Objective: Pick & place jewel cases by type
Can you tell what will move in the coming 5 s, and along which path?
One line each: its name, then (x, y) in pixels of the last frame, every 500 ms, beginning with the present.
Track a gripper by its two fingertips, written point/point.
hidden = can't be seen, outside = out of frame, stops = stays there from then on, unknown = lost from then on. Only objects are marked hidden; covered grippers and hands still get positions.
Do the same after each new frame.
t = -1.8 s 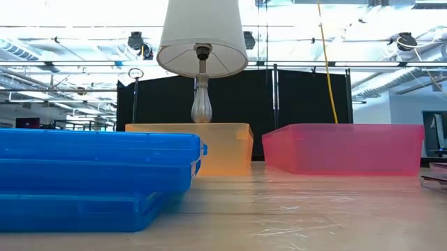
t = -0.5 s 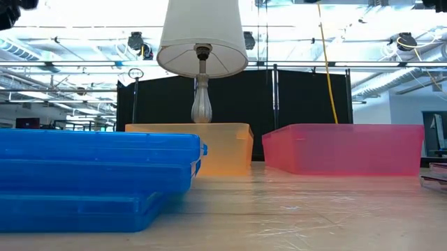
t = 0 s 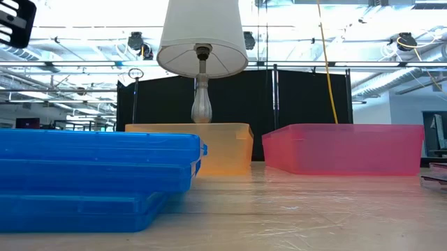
blue translucent disc case: (96, 148) (96, 148) (96, 148) (96, 148) (96, 148) (96, 148) (96, 148) (104, 147) (112, 143) (103, 132) (105, 114)
blue translucent disc case: (94, 176) (94, 176) (94, 176) (94, 176) (94, 176) (94, 176) (94, 176) (105, 176) (121, 176) stops
blue translucent disc case: (78, 211) (78, 211) (78, 211) (78, 211) (78, 211) (78, 211) (78, 211) (86, 211) (97, 213) stops
left gripper: outside outside outside outside (13, 84)/(0, 103) (17, 86)/(0, 109) (26, 98)/(0, 122) (49, 116)/(19, 136) (75, 128)/(44, 146) (73, 118)/(51, 149) (84, 103)/(70, 138)
right gripper: outside outside (185, 3)/(183, 15) (196, 25)/(197, 43) (211, 56)/(217, 84) (212, 92)/(224, 126) (204, 114)/(219, 149) (199, 120)/(216, 150) (198, 121)/(216, 149) (193, 112)/(209, 146) (192, 102)/(205, 138)

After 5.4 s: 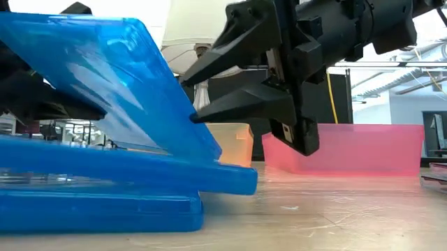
blue translucent disc case: (112, 85) (104, 43) (108, 32) (128, 44) (160, 34) (183, 18) (190, 11) (185, 13) (197, 24) (211, 40) (199, 63)
blue translucent disc case: (124, 165) (124, 172) stops
left gripper: (96, 89)/(105, 114) (83, 43)/(88, 65) (86, 31)/(91, 50) (114, 40)/(119, 59) (145, 32)/(149, 51) (161, 17)/(164, 34) (168, 11)/(172, 27) (166, 7)/(165, 29) (113, 8)/(112, 24) (54, 9)/(55, 25) (39, 8)/(38, 38)
right gripper: (180, 82)/(191, 119) (159, 24)/(161, 36) (191, 15)/(194, 32) (226, 34)/(233, 60) (234, 27)/(233, 59) (231, 16)/(226, 49) (226, 13)/(222, 35) (225, 5)/(223, 20) (233, 3)/(233, 15) (229, 12)/(233, 18) (206, 35)/(214, 38)

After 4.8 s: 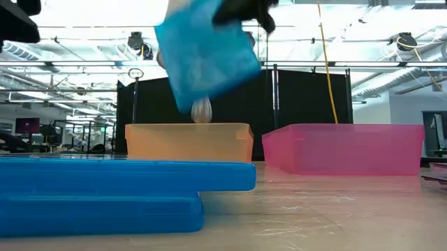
blue translucent disc case: (207, 53) (188, 79) (196, 101) (185, 122) (184, 123) (180, 128) (181, 137) hidden hidden hidden hidden
left gripper: (39, 8)/(38, 38) outside outside outside outside outside outside outside outside outside (61, 6)/(64, 17)
right gripper: (213, 21)/(220, 24) (196, 56)/(204, 57) (205, 79)/(213, 80) (195, 100)/(204, 102) (194, 103)/(204, 105) (198, 102)/(211, 119) (201, 111)/(219, 121) (206, 77)/(222, 94) (234, 25)/(240, 41) (271, 5)/(270, 15) (317, 17)/(315, 24)

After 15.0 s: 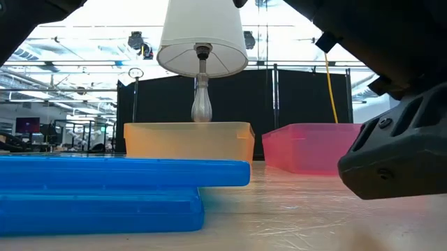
clear and black CD jewel case: hidden hidden hidden hidden hidden hidden hidden (419, 50) (353, 7) (331, 36) (330, 50)
right gripper: outside outside outside outside outside outside outside outside outside (360, 26)/(356, 20) (356, 39)/(352, 33)

